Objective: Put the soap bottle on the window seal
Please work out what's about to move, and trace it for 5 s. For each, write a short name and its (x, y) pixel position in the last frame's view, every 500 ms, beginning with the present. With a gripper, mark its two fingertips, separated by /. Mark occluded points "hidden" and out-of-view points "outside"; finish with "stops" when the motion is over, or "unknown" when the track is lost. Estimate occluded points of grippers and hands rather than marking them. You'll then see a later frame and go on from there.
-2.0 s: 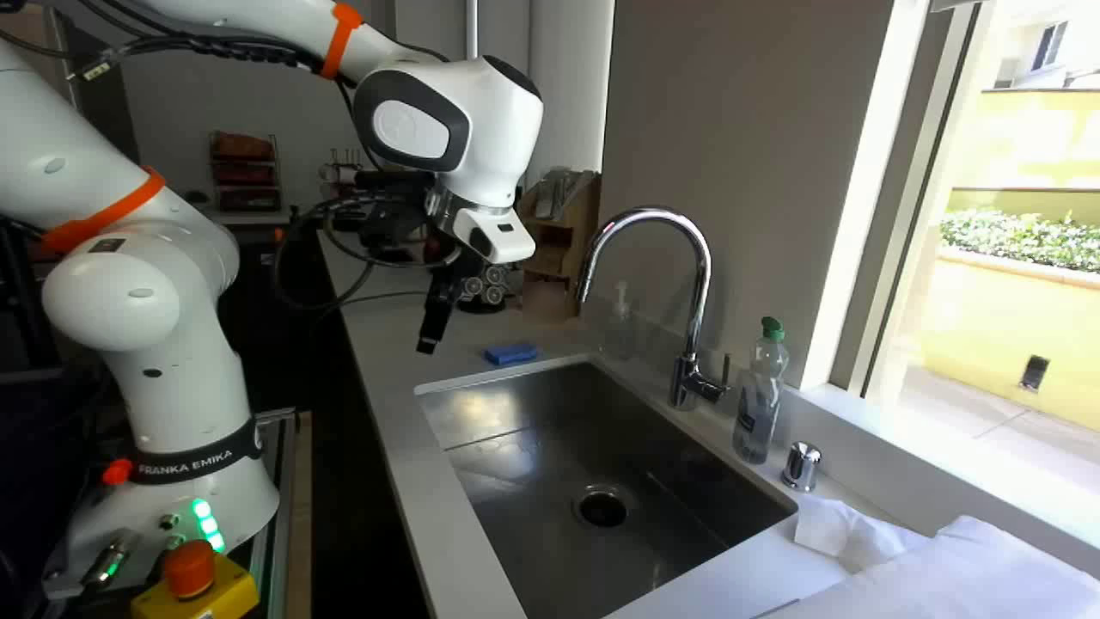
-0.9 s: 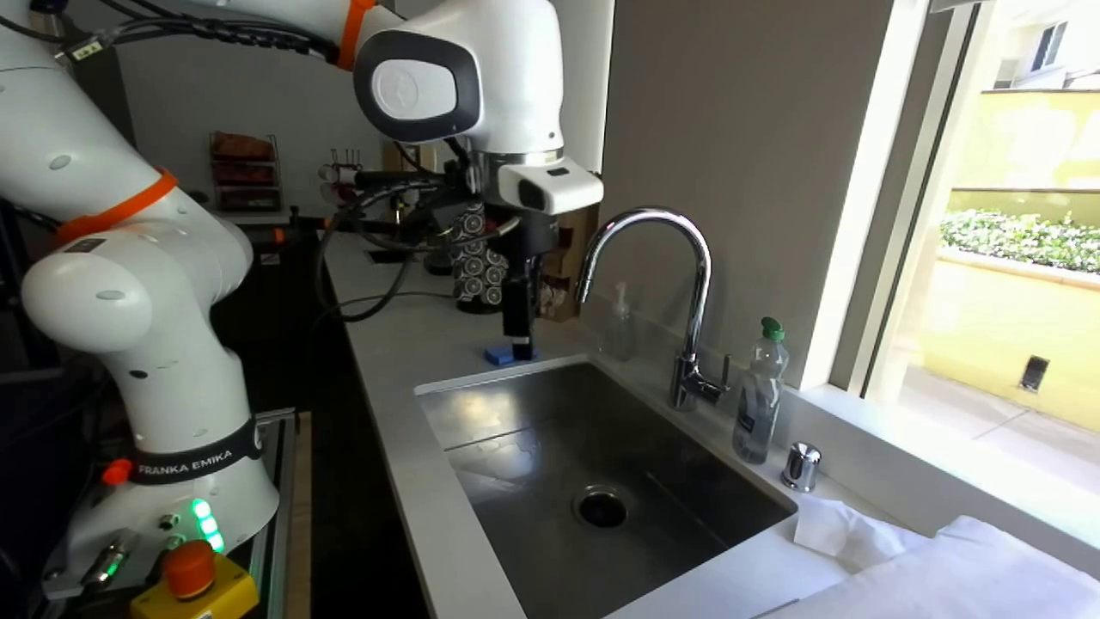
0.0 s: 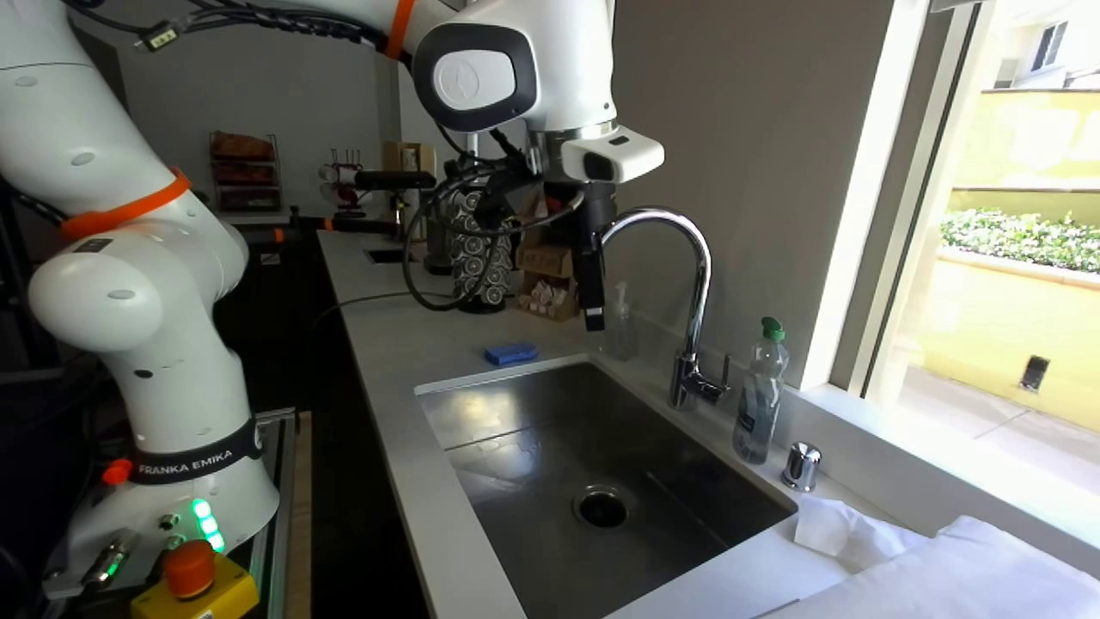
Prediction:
gripper: (596, 330)/(591, 294) (670, 327)/(646, 291) (723, 335)/(697, 299) (752, 345)/(730, 307) (772, 340)/(756, 309) (780, 339)/(764, 300) (777, 338)/(768, 309) (774, 335)/(768, 314) (771, 328)/(770, 323) stops

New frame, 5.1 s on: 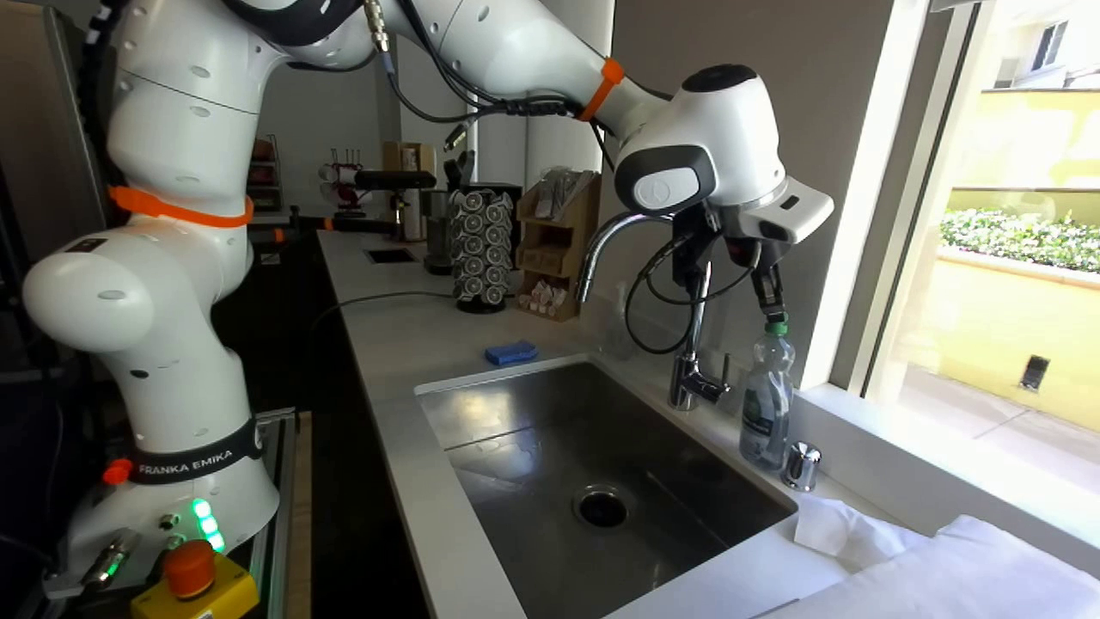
clear soap bottle with green cap: (767, 397) (758, 375) (729, 361) (744, 367) (759, 372) (778, 375) (806, 370) (835, 364) (856, 356) (865, 343) (874, 343)
gripper: (777, 322)/(775, 317) (774, 305)/(773, 301) (743, 292)/(742, 288) (749, 278)/(748, 273) (769, 285)/(768, 280) (781, 291)/(779, 286) (795, 299)/(793, 294) (840, 290)/(838, 285) (870, 262)/(868, 257) (879, 255)/(877, 250) (890, 265)/(888, 260)

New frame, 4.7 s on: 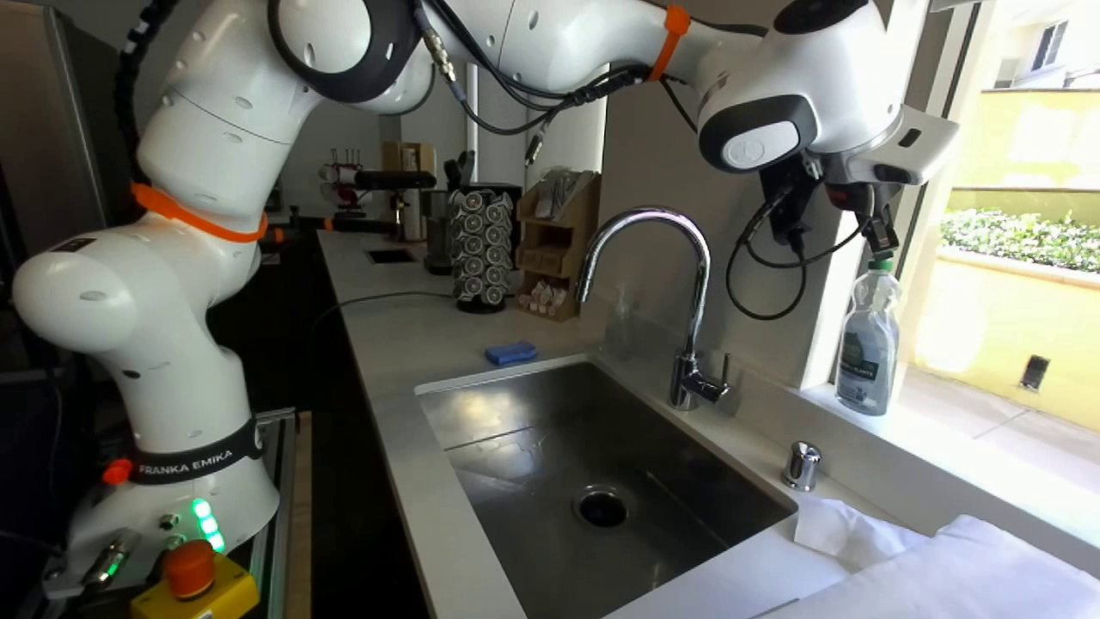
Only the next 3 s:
gripper: (884, 259)/(882, 254) (893, 269)/(891, 264) (897, 274)/(895, 268) (908, 276)/(897, 248) (920, 277)/(897, 229) (910, 278)/(879, 235) (867, 279)/(831, 242)

